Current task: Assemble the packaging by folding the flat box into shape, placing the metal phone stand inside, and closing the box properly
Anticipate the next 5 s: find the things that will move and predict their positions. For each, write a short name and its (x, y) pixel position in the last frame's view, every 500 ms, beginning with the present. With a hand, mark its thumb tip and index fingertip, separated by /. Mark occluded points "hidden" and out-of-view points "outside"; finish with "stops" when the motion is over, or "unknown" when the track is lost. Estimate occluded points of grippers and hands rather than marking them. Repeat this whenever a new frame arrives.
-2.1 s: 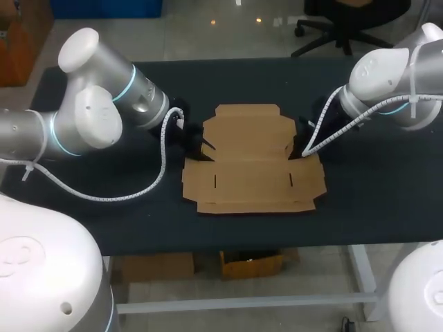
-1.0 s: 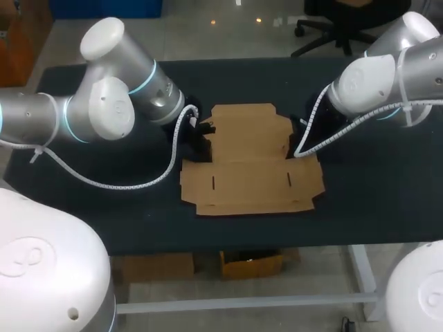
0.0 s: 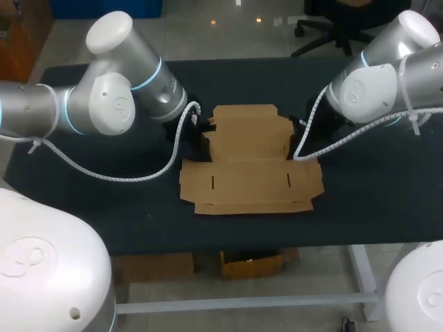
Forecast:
robot's left gripper: (205, 150) (205, 150) (208, 151) (211, 151) (212, 151) (214, 152) (215, 153) (218, 153) stops
robot's right gripper: (294, 150) (295, 150) (292, 149) (290, 149) (289, 149) (288, 150) (286, 151) (284, 151) (283, 153) stops

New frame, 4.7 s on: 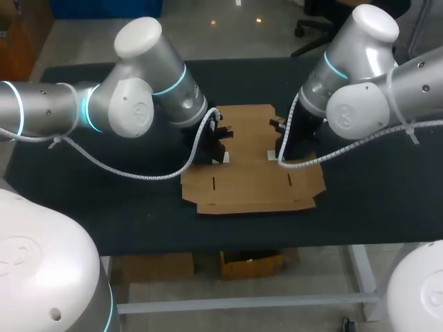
white stick with blue tip: hidden hidden hidden hidden hidden hidden hidden (212, 15) (211, 23) (221, 26) (244, 27)
robot's left gripper: (219, 157) (217, 154) (207, 148) (200, 147) (189, 150) (177, 157) (170, 169) (163, 183) (160, 197) (159, 205) (164, 208)
robot's right gripper: (282, 155) (283, 151) (296, 150) (303, 149) (317, 145) (334, 147) (347, 158) (358, 171) (356, 179) (353, 187) (349, 194)

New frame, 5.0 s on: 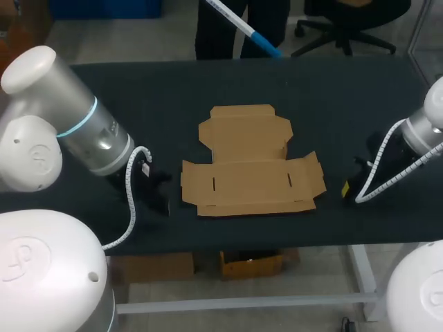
white stick with blue tip: (244, 27) (241, 28) (241, 27) (242, 26) (241, 27) (241, 27) (240, 27) (235, 27) (214, 28) (192, 30) (194, 29)
robot's left gripper: (164, 208) (171, 212) (172, 212) (172, 212) (174, 210) (177, 211) (181, 215) (184, 216) (185, 217) (187, 215) (190, 213)
robot's right gripper: (349, 194) (342, 198) (342, 199) (341, 199) (335, 202) (330, 203) (326, 204) (324, 208) (321, 207) (318, 205) (318, 204)

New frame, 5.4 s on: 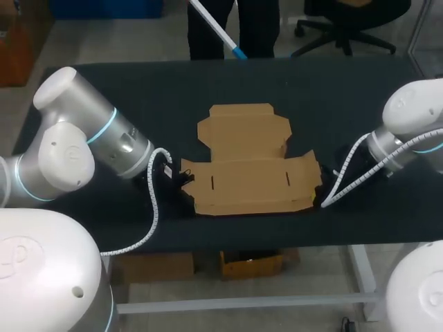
white stick with blue tip: (216, 27) (241, 26) (235, 27) (230, 27) stops
robot's left gripper: (192, 210) (192, 209) (192, 210) (193, 209) (197, 204) (198, 206) (204, 206) (203, 206) (205, 205) (208, 206) (211, 206)
robot's right gripper: (317, 202) (315, 201) (314, 202) (313, 202) (311, 201) (308, 201) (306, 199) (307, 200) (307, 199) (305, 199) (304, 200)

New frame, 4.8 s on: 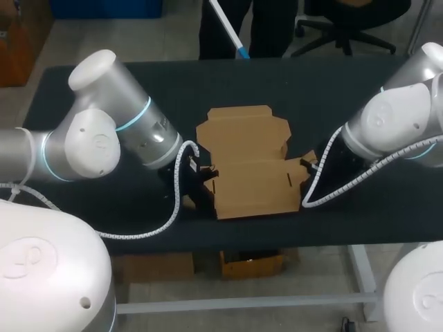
robot's left gripper: (210, 206) (210, 208) (212, 209) (215, 209) (218, 209) (217, 209) (214, 208) (216, 209) (221, 209) (226, 210) (228, 212)

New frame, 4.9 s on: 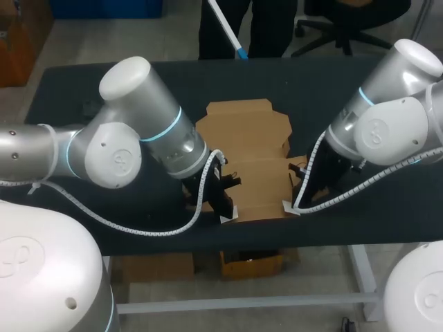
white stick with blue tip: (227, 27) (228, 27) (233, 26) (267, 15) (309, 6) (285, 15) (233, 41) (240, 84) (214, 79) (199, 81) (200, 81)
human hand: outside outside outside outside outside outside (197, 8)/(186, 14) (210, 32)/(197, 37) (193, 24)/(180, 30) (185, 22)/(173, 29) (186, 21)/(175, 30)
robot's left gripper: (228, 212) (229, 214) (229, 215) (228, 216) (228, 218) (224, 208) (209, 200) (192, 200) (180, 203) (172, 205) (166, 202)
robot's right gripper: (298, 204) (299, 207) (297, 209) (296, 211) (294, 210) (301, 206) (316, 203) (333, 204) (343, 205) (353, 203) (360, 196)

